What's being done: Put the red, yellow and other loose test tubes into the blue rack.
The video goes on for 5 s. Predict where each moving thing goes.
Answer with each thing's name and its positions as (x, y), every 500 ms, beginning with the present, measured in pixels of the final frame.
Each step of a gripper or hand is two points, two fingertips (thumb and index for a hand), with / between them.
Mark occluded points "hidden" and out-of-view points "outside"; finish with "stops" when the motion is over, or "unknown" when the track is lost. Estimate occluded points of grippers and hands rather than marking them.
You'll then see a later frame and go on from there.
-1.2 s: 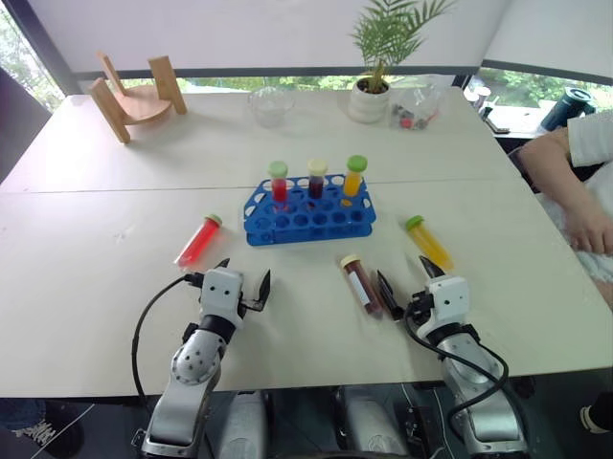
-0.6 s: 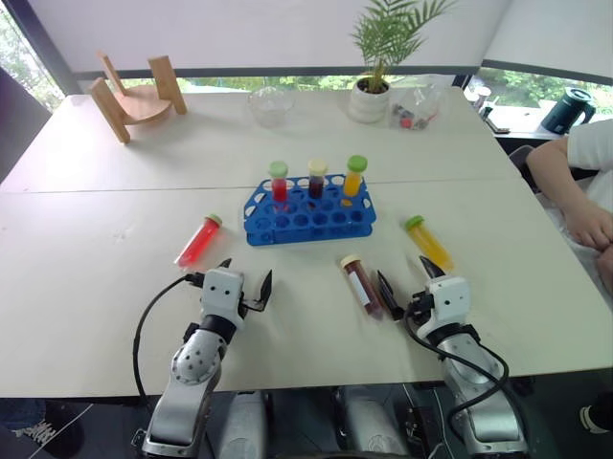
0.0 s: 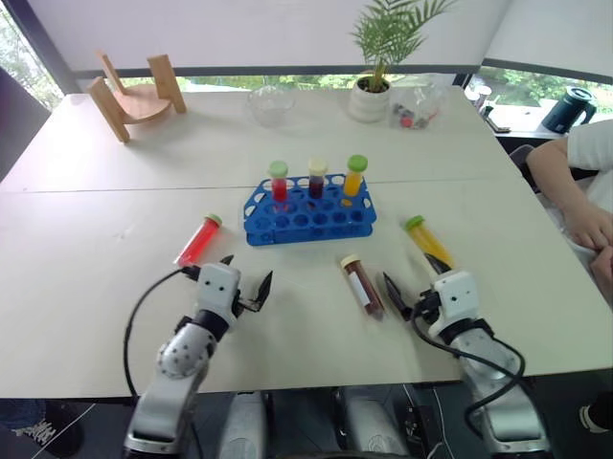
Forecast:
yellow test tube with green cap: (429, 243) (427, 241) (425, 240) (405, 214) (365, 166) (357, 177) (354, 185) (348, 199) (347, 204) stops
brown test tube with cream cap and white label: (362, 287) (359, 287) (357, 288) (356, 287) (356, 287) (354, 286) (353, 285) (352, 285) (352, 285) (356, 283) (352, 268)
red test tube with green cap: (199, 242) (191, 244) (187, 245) (188, 244) (188, 244) (187, 245) (186, 246) (186, 246) hidden hidden hidden
left gripper: (234, 254)/(273, 270) (236, 243)/(256, 280) (233, 239)/(243, 288) (228, 237)/(241, 284) (228, 229)/(244, 276) (234, 225)/(252, 272) (236, 225)/(255, 272) (237, 225)/(255, 271) (246, 230)/(262, 276) (250, 235)/(266, 282) (247, 238)/(265, 284)
right gripper: (383, 272)/(423, 252) (397, 252)/(431, 233) (403, 240)/(425, 223) (385, 206)/(400, 193) (352, 149)/(375, 141) (349, 158)/(373, 155) (344, 169)/(367, 166) (338, 209)/(364, 185) (353, 259)/(376, 232) (348, 276)/(366, 255) (333, 265)/(348, 249)
hand on the left: (611, 227)/(611, 245) (610, 221)/(606, 240) (610, 217)/(605, 238) (610, 218)/(608, 239) (611, 218)/(610, 237) (611, 216)/(609, 236) (610, 215)/(606, 235) (610, 215)/(605, 235) (609, 215)/(604, 235) (606, 215)/(600, 235) (603, 215)/(598, 235)
hand on the right: (608, 249)/(611, 268) (603, 245)/(610, 260) (601, 244)/(609, 258) (602, 243)/(610, 258) (602, 240)/(610, 255) (599, 238)/(608, 252) (596, 238)/(606, 252) (596, 238)/(605, 251) (594, 238)/(604, 251) (590, 237)/(600, 250) (587, 236)/(597, 249)

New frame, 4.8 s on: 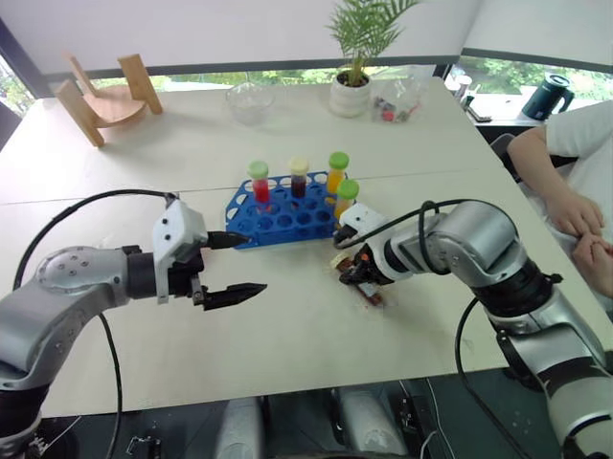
yellow test tube with green cap: (344, 205) (344, 205) (344, 205) (345, 203) (347, 203) (348, 203) (353, 204) (353, 204) (356, 204) (359, 204) (361, 204)
brown test tube with cream cap and white label: (359, 281) (337, 242) (314, 204) (307, 195) (307, 205) (307, 209) (312, 209) (313, 209) (316, 209) (319, 209) (321, 209)
red test tube with green cap: hidden hidden (181, 247) (182, 246) (185, 246) (184, 247) (188, 245) (210, 194) (260, 189) (280, 196) (282, 204)
left gripper: (250, 239)/(267, 285) (242, 237)/(260, 281) (234, 234)/(253, 277) (227, 230)/(247, 270) (216, 221)/(241, 258) (198, 221)/(199, 226) (210, 229)/(215, 239) (220, 179)/(227, 185) (254, 166)/(276, 172) (272, 176)/(294, 182) (261, 191)/(282, 207)
right gripper: (339, 279)/(352, 262) (320, 236)/(338, 224) (300, 193)/(323, 186) (293, 188)/(320, 180) (290, 214)/(321, 194) (322, 263)/(323, 207) (327, 276)/(314, 208) (335, 267)/(334, 203) (335, 257)/(344, 198) (332, 256)/(343, 197) (337, 256)/(351, 200)
hand on the left: (603, 215)/(598, 235) (603, 215)/(598, 235) (603, 215)/(598, 235) (605, 217)/(600, 237) (607, 218)/(602, 238) (607, 218)/(602, 238) (611, 220)/(608, 240) (611, 222)/(609, 242) (611, 228)/(610, 249) (611, 233)/(610, 255) (611, 234)/(611, 257)
hand on the right: (587, 236)/(597, 249) (587, 236)/(597, 249) (587, 236)/(597, 249) (589, 238)/(598, 250) (591, 239)/(600, 250) (592, 239)/(601, 251) (599, 242)/(606, 255) (601, 244)/(608, 257) (604, 247)/(611, 261) outside outside

